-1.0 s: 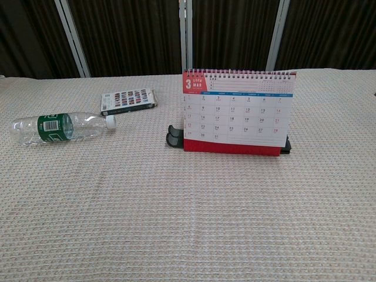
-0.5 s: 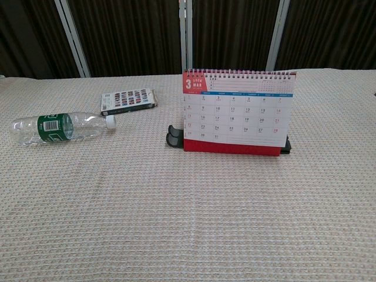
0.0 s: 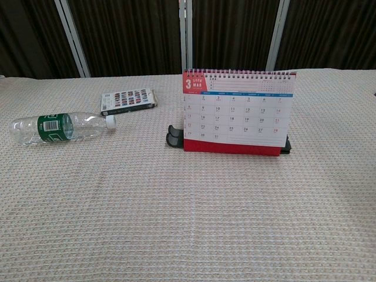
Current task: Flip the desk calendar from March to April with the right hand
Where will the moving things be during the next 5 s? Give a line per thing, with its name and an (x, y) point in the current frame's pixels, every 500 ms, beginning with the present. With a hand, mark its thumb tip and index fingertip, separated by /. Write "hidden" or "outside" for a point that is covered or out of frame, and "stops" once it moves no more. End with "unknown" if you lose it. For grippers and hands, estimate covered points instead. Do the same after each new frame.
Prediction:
spiral-bound desk calendar: (237, 112) (237, 112) (237, 112) (237, 112) (237, 112) (230, 110) (230, 106) (231, 106) (231, 106) (231, 108) (231, 110)
right robot hand: outside (300, 137)/(286, 118) (269, 152)/(263, 135) (280, 156)/(275, 143) (274, 150)/(270, 138) (250, 137)/(250, 125) (238, 105)/(233, 94) (276, 40)/(272, 18) (291, 48)/(280, 19) (296, 94)/(283, 46) (316, 96)/(300, 45)

